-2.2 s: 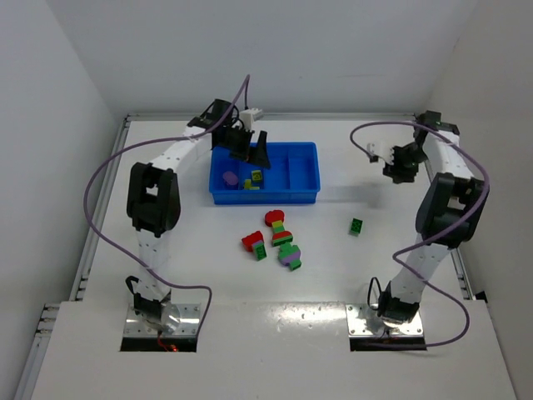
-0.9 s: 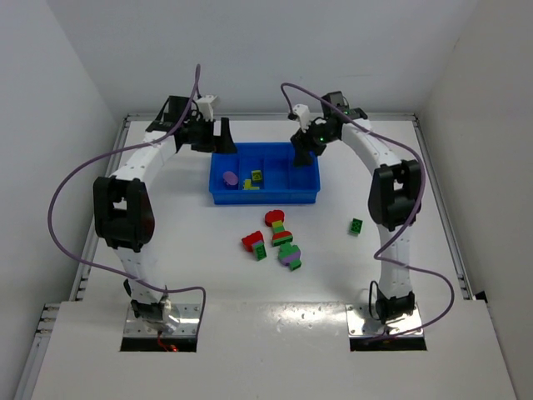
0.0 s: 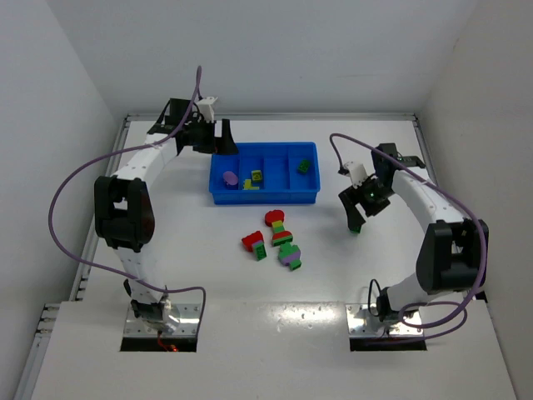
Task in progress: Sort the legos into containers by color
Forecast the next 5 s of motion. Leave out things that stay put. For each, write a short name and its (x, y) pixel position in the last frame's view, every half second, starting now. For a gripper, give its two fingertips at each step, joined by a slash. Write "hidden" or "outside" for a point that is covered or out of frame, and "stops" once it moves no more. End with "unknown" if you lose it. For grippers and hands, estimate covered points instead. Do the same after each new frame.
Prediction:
small green brick: (356, 226) (356, 226) (356, 226) (355, 226) (330, 136) (304, 150) (298, 158) stops
robot's left gripper: (218, 149)/(238, 151) (217, 156)/(238, 158) (216, 152)/(237, 155) (216, 152)/(237, 155) (212, 148)/(234, 150) (217, 152)/(238, 155) (225, 159)/(243, 167) (242, 199)/(240, 225) (254, 232)/(233, 254) (269, 242)/(249, 254) (268, 252)/(250, 260)
robot's right gripper: (349, 227)/(364, 216) (345, 222)/(362, 221) (346, 222)/(363, 224) (351, 225)/(357, 226) (329, 126)/(335, 125) (297, 155)/(302, 153) (292, 157)/(310, 148) (328, 147)/(349, 135) (359, 187)/(382, 179) (374, 195)/(399, 189) (378, 200)/(403, 195)

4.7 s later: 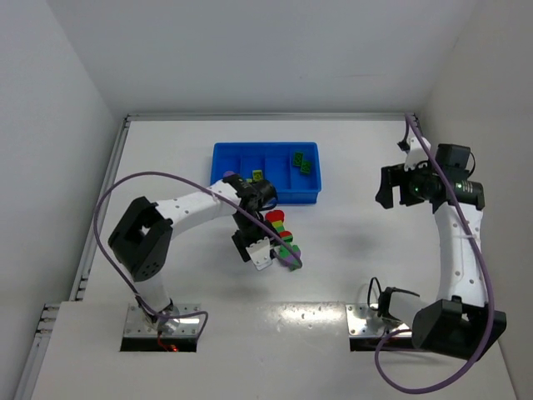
large red rounded brick: hidden hidden (252, 239) (259, 225) (273, 200) (262, 158) (236, 137) (200, 158) (180, 171) (175, 172) (175, 172)
small red brick: hidden hidden hidden hidden (278, 195) (261, 154) (231, 136) (195, 157) (174, 171) (168, 172) (169, 172)
purple patterned brick: hidden hidden hidden hidden hidden (257, 143) (222, 132) (186, 156) (165, 171) (159, 171) (160, 172)
long green brick: hidden hidden hidden hidden (289, 190) (262, 143) hidden hidden hidden hidden hidden
robot's left gripper: (269, 246)/(251, 255) (269, 251)/(251, 260) (266, 247)/(249, 256) (261, 252)/(253, 256) (293, 193)/(290, 202) (261, 145)/(265, 144) (225, 120)/(229, 114) (191, 155)/(192, 147) (171, 167)/(170, 158) stops
robot's right gripper: (377, 197)/(402, 190) (378, 203)/(404, 198) (378, 210)/(404, 205) (378, 211)/(403, 207) (364, 201)/(383, 199) (322, 175)/(340, 169) (272, 163)/(292, 156) (222, 167)/(235, 154) (194, 177)/(203, 169) (175, 183)/(183, 173) (177, 185)/(186, 174)

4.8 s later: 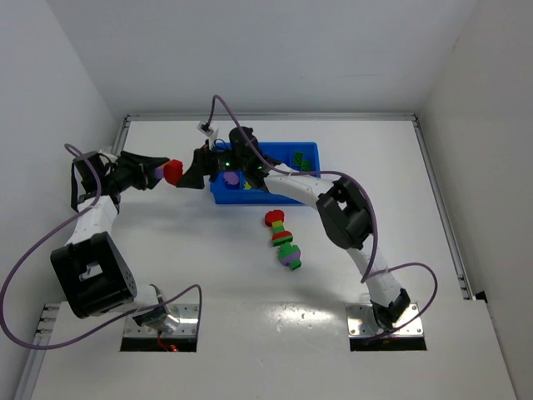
large red rounded brick: (175, 172) (176, 173) (186, 175) (211, 180) (259, 168) (310, 170) (328, 179) (310, 186) (293, 190) (283, 188) (277, 186)
small red brick: (168, 172) (170, 173) (181, 175) (206, 180) (254, 169) (305, 171) (323, 180) (305, 187) (289, 191) (278, 189) (272, 186)
purple patterned brick: (159, 172) (161, 173) (162, 173) (160, 174) (175, 197) hidden hidden hidden (241, 245) stops
robot's left gripper: (168, 168)/(167, 159) (170, 170)/(169, 160) (170, 170)/(170, 161) (165, 164)/(166, 155) (200, 210)/(206, 212) (241, 241)/(244, 249) (243, 235)/(250, 252) (243, 189)/(252, 208) (258, 187)/(263, 197) (265, 180)/(267, 189) (269, 184)/(271, 191)
robot's right gripper: (177, 186)/(185, 176) (174, 179)/(183, 169) (175, 174)/(177, 170) (198, 191)/(201, 187) (258, 165)/(261, 161) (315, 166)/(320, 164) (332, 180)/(337, 178) (321, 184)/(324, 182) (291, 188)/(292, 186) (280, 189)/(280, 187) (274, 186)/(274, 184)

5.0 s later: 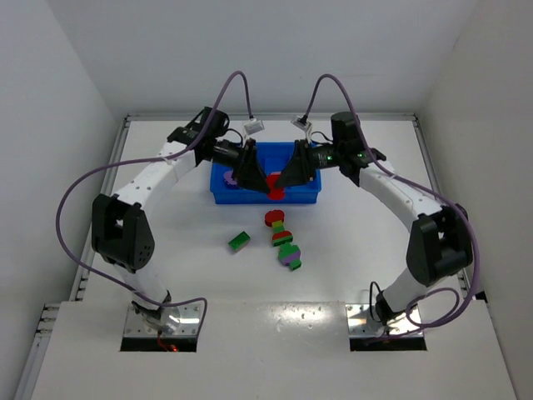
large red rounded brick: (277, 186) (301, 169) (314, 163) (303, 166) (294, 163) (275, 161) (277, 173) stops
small red brick: (272, 186) (258, 186) (259, 171) (275, 164) (281, 183) stops
long green brick: (239, 241) (239, 241) (239, 241) (239, 241) (239, 241) (239, 241) (239, 241) (239, 241) (239, 241) (243, 226) (248, 212)
robot's left gripper: (269, 184)/(271, 191) (265, 185)/(266, 189) (251, 161)/(256, 164) (268, 165)/(274, 167) (267, 154)/(279, 157) (193, 135)/(210, 130) (204, 161)/(223, 170) (230, 216)/(239, 236) (236, 230)/(246, 250) (237, 238)/(242, 246) (242, 224)/(246, 230)
robot's right gripper: (274, 186)/(274, 184) (284, 177)/(285, 175) (301, 165)/(304, 163) (300, 166)/(305, 162) (291, 164)/(295, 160) (271, 158)/(275, 155) (266, 163)/(279, 157) (288, 148)/(304, 138) (324, 171)/(343, 162) (332, 171)/(350, 162) (323, 176)/(339, 166)

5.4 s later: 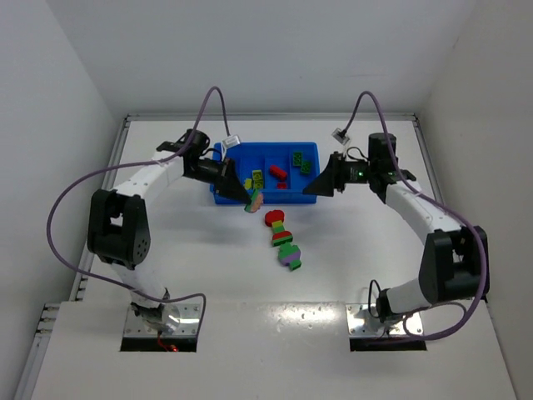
purple patterned brick: (257, 202) (259, 195) (259, 193) (254, 186) (246, 173) (237, 160) (233, 168) (230, 175) stops
long green brick: (252, 200) (254, 193) (254, 192) (241, 186) (218, 177) (194, 167) (188, 167) (210, 167) (268, 161) (287, 168) (303, 176)
robot's left gripper: (251, 201)/(252, 202) (254, 193)/(253, 193) (254, 193)/(253, 193) (246, 187)/(246, 188) (223, 176)/(226, 177) (192, 163)/(197, 163) (184, 168)/(189, 169) (205, 172)/(210, 173) (271, 159)/(275, 161) (304, 164)/(309, 166) (298, 165)/(309, 168)
robot's right gripper: (303, 192)/(307, 187) (276, 199)/(277, 197) (260, 192)/(260, 187) (262, 197)/(262, 195) (287, 189)/(288, 186) (240, 153)/(243, 150) (229, 167)/(236, 163) (234, 156)/(246, 149) (350, 132)/(374, 127) (360, 167)/(384, 164) (356, 175)/(379, 171)

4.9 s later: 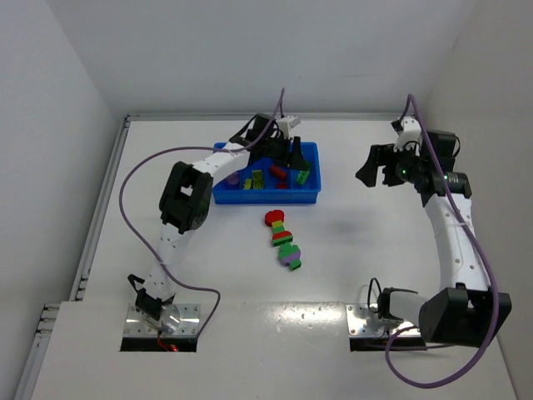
green and purple brick stack: (290, 256) (290, 256) (290, 256) (290, 256) (290, 256) (289, 256) (289, 258) (288, 252) (287, 200) (280, 175) (270, 181)
robot's left gripper: (298, 166)/(308, 168) (283, 142)/(298, 144) (207, 123)/(232, 125) (178, 153)/(205, 150) (169, 156)/(197, 153) (170, 160)/(197, 157) (170, 163)/(197, 159) (172, 165)/(198, 161) (196, 174)/(219, 190) (244, 203)/(251, 231) (259, 196)/(269, 215)
robot's right gripper: (357, 174)/(380, 170) (317, 214)/(332, 197) (306, 259)/(316, 241) (288, 248)/(302, 237) (277, 252)/(292, 242) (276, 252)/(291, 244) (275, 258)/(291, 249) (282, 260)/(288, 256) (274, 170)/(281, 169) (268, 166)/(272, 171) (256, 175)/(260, 180)

